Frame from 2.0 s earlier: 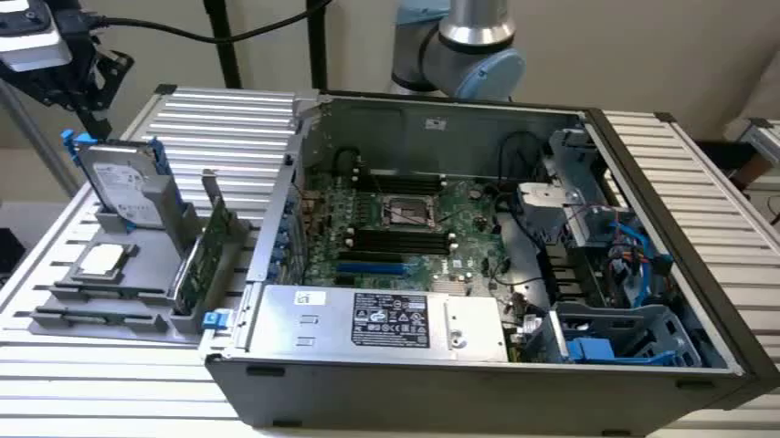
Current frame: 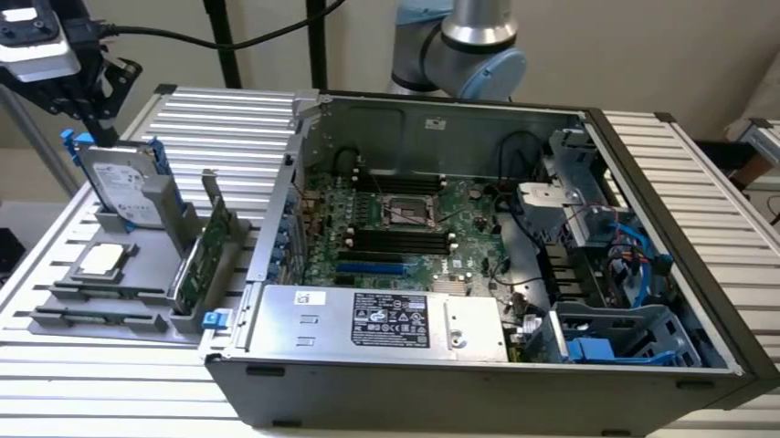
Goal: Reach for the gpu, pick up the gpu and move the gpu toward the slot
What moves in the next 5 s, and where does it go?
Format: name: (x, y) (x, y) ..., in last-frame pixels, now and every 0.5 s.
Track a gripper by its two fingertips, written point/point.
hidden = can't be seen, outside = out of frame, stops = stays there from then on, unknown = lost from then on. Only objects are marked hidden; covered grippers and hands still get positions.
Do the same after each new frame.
black two-finger gripper: (105, 146)/(113, 144) (111, 156)/(119, 154) (123, 165)/(131, 163) (136, 174)/(145, 172) (151, 183)/(159, 182) (158, 187)/(167, 185) (162, 189)/(171, 186) (162, 189)/(171, 186) (156, 188)/(176, 187) (152, 189)/(180, 189) (153, 193)/(182, 193)

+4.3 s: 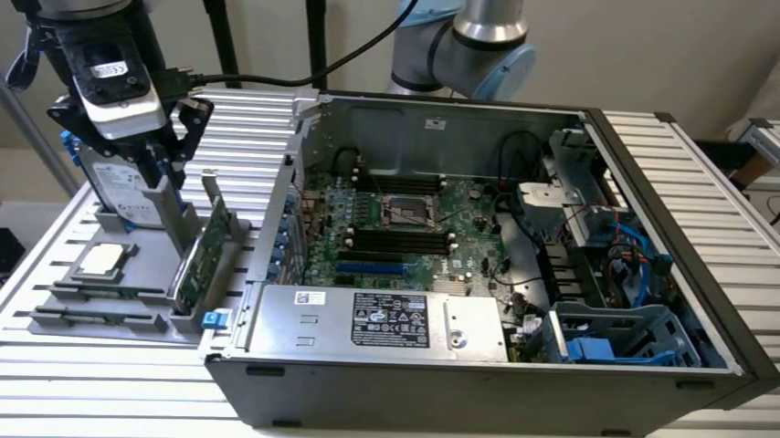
black two-finger gripper: (152, 187)/(179, 187) (153, 191)/(181, 192) (153, 195)/(183, 196) (153, 200)/(184, 200) (154, 204)/(186, 205) (156, 209)/(189, 210) (158, 215)/(191, 216) (161, 221)/(194, 222) (165, 228)/(198, 227) (171, 236)/(202, 233) (176, 243)/(206, 238)

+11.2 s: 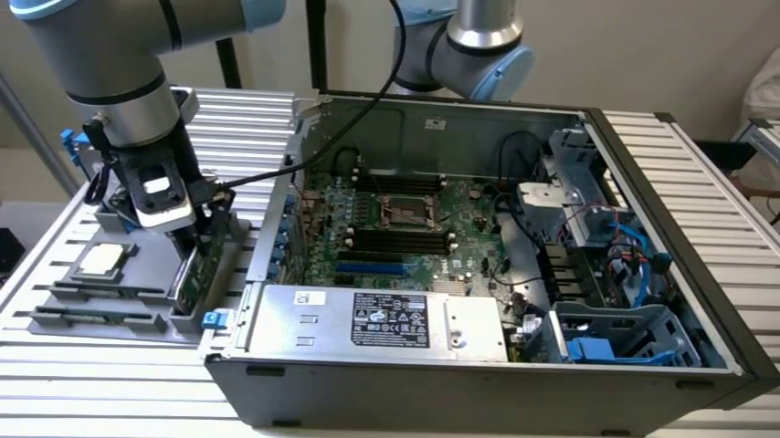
green graphics card: (202, 257) (202, 257) (202, 257) (201, 257) (200, 256) (198, 254) (196, 251) (190, 240) (185, 229) (182, 218) (179, 206)
black two-finger gripper: (189, 258)/(205, 254) (189, 258)/(205, 254) (189, 258)/(205, 254) (189, 258)/(205, 254) (187, 256)/(203, 252) (185, 254)/(202, 249) (183, 249)/(200, 246) (177, 236)/(195, 234) (173, 223)/(190, 221) (171, 210)/(188, 208) (168, 197)/(186, 194)

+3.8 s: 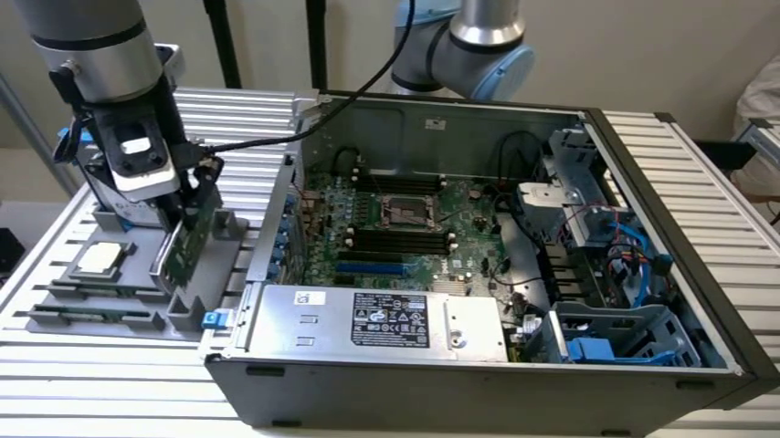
green graphics card: (186, 234) (183, 222) (180, 211) (177, 199) (181, 187) (191, 172) (206, 161) (227, 154) (249, 150) (271, 151) (294, 152)
black two-finger gripper: (174, 229)/(191, 226) (172, 215)/(189, 213) (169, 202)/(187, 200) (166, 189)/(184, 186) (169, 174)/(189, 172) (179, 155)/(199, 154) (194, 140)/(216, 140) (214, 131)/(236, 133) (238, 128)/(261, 130) (263, 128)/(285, 130) (288, 129)/(310, 130)

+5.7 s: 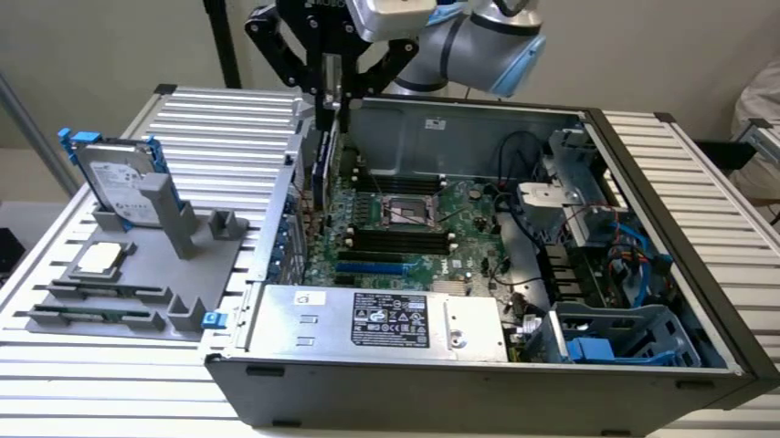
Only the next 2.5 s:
green graphics card: (325, 153) (353, 156) (379, 160) (403, 165) (417, 169) (422, 171)
black two-finger gripper: (323, 130)/(344, 133) (348, 133)/(369, 134) (373, 137)/(394, 139) (397, 142)/(417, 145) (410, 147)/(431, 149) (414, 149)/(435, 152)

